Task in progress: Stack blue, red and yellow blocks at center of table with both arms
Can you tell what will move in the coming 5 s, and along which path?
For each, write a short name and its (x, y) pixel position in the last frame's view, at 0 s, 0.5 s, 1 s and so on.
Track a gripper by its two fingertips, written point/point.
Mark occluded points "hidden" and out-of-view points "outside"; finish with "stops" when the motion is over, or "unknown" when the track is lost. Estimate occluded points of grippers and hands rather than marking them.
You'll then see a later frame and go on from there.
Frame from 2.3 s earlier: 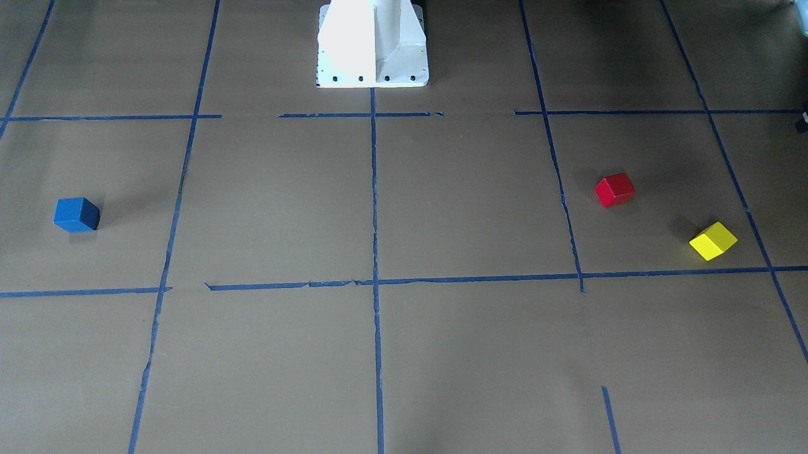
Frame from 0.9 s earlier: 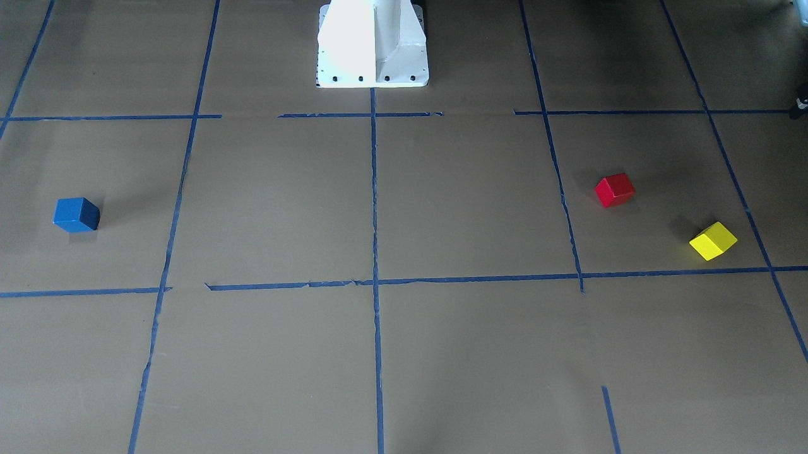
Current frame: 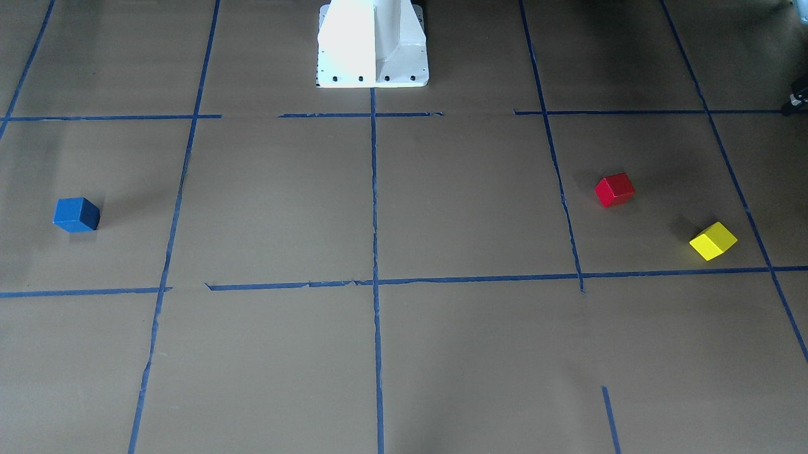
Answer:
blue block: (77, 214) (77, 214) (77, 214) (77, 214) (77, 214) (107, 212) (144, 210) (260, 201) (345, 199) (368, 199) (370, 198)
robot's left gripper: outside/(784, 112) outside/(769, 101) stops
robot's right gripper: outside (20, 193)/outside (66, 197)/(21, 213) (85, 200)/(41, 216) (96, 211)/(53, 226) (96, 217)/(63, 226) (137, 213)/(112, 220) (279, 209)/(254, 211) (370, 206)/(345, 205) (379, 209)/(354, 207) (383, 206)/(358, 205)

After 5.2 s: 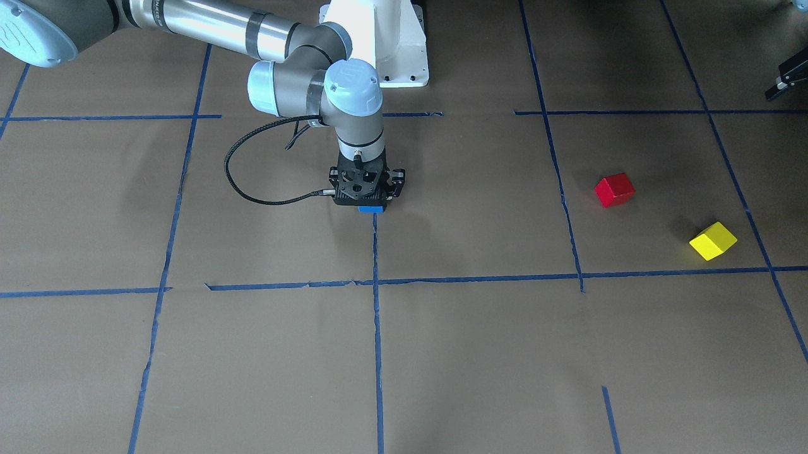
red block: (615, 190) (615, 190) (615, 190) (615, 190) (615, 190) (615, 190) (615, 190) (615, 190) (593, 189) (521, 185) (448, 181)
robot's left gripper: outside/(768, 98) outside/(768, 98) outside/(768, 98) (789, 122)/(749, 108) (692, 151)/(652, 145) (628, 177)/(591, 182) (631, 184)/(595, 193) (632, 188)/(597, 197) (623, 190)/(598, 196) (588, 186)/(565, 188) (469, 177)/(444, 175)
robot's right gripper: (384, 205)/(359, 204) (386, 205)/(361, 205) (399, 196)/(358, 200) (366, 176)/(317, 178) (260, 163)/(206, 167) (212, 165)/(157, 170) (209, 165)/(155, 169) (210, 165)/(155, 170) (210, 165)/(155, 170) (204, 160)/(149, 165) (121, 164)/(63, 170)

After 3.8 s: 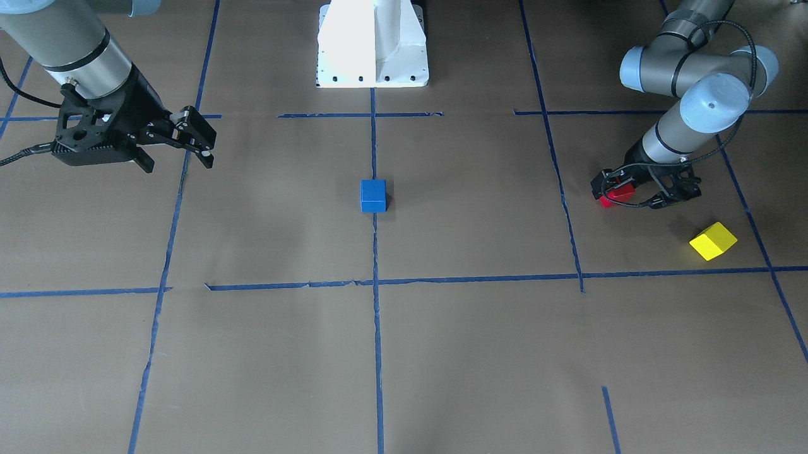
red block: (615, 190) (543, 186) (470, 182) (398, 178) (380, 178) (371, 179) stops
robot's left gripper: (627, 189)/(595, 196) (608, 187)/(586, 191) (506, 178)/(480, 177) (409, 181)/(382, 178) (385, 184)/(358, 183) (383, 183)/(357, 182) (384, 186)/(358, 186) (383, 188)/(357, 188) (384, 188)/(358, 188) (386, 187)/(359, 188) (391, 185)/(353, 186)
robot's right gripper: (210, 165)/(155, 170) (210, 162)/(155, 167) (156, 164)/(99, 169) (62, 158)/(4, 166) (51, 155)/outside stops

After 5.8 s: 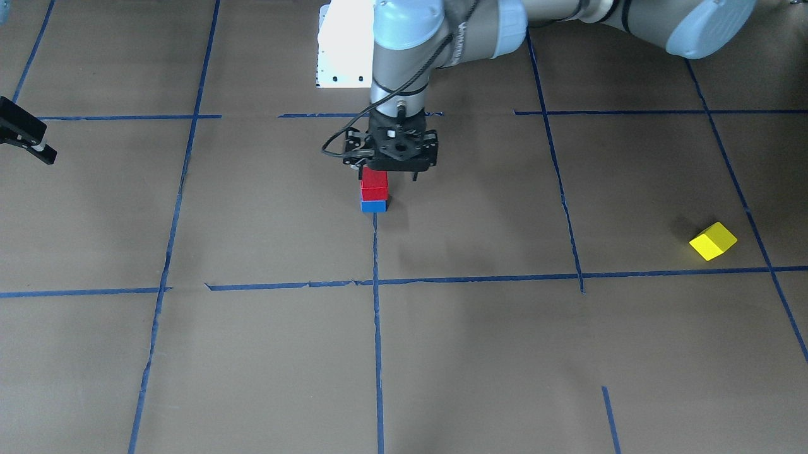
yellow block: (713, 241) (713, 241) (713, 241) (713, 241) (713, 241) (713, 241) (713, 241) (713, 242) (713, 244) (694, 245) (621, 246)
robot's left gripper: (411, 180)/(363, 178) (516, 180)/(466, 175) (641, 180)/(594, 182) (735, 202)/(697, 210) (761, 219)/(730, 233) (737, 221)/(710, 240) (727, 221)/(699, 239) (727, 227)/(700, 246) (728, 232)/(703, 250) (722, 245)/(705, 257) (644, 248)/(622, 254)

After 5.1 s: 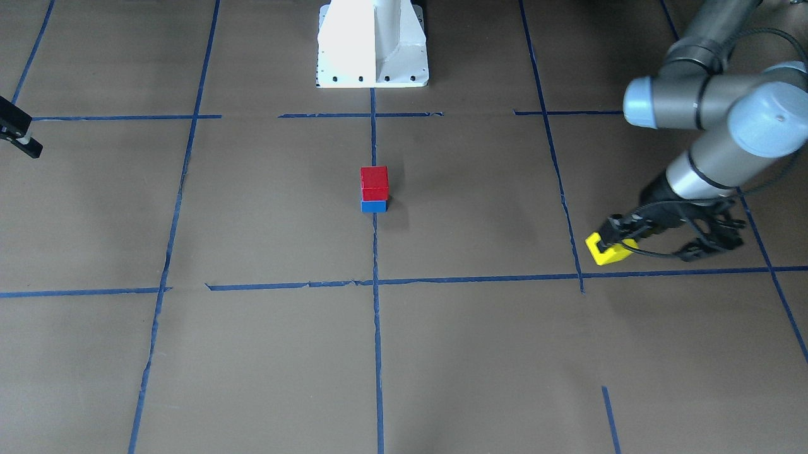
yellow block: (611, 246) (480, 192) (412, 169) (387, 166) (373, 166) stops
robot's left gripper: (624, 243)/(600, 248) (483, 183)/(454, 185) (406, 175)/(377, 177) (390, 169)/(362, 171) (385, 170)/(358, 173) (385, 171)/(356, 173) (392, 168)/(345, 171) (405, 167)/(353, 168) (504, 160)/(450, 155) (685, 162)/(627, 151) outside/(780, 133)
robot's right gripper: (39, 155)/outside (11, 158)/outside (7, 159)/outside (7, 159)/outside (7, 159)/outside (7, 160)/outside (7, 160)/outside (7, 161)/outside outside outside outside

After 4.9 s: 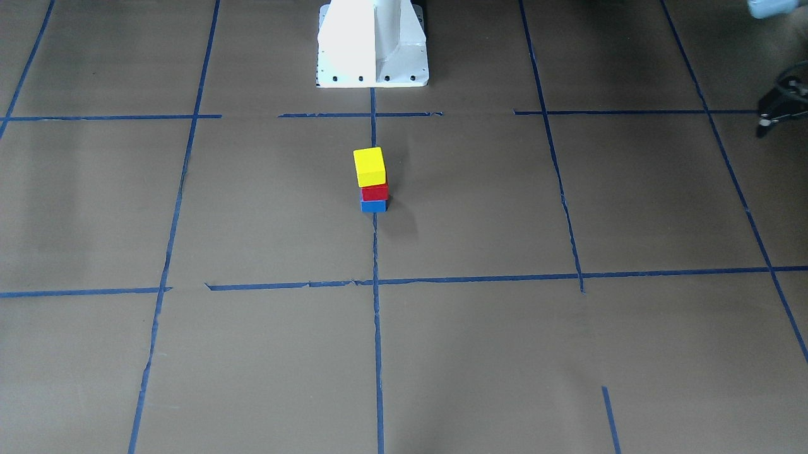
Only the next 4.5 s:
robot's left gripper: outside/(756, 136) outside outside outside outside outside stops

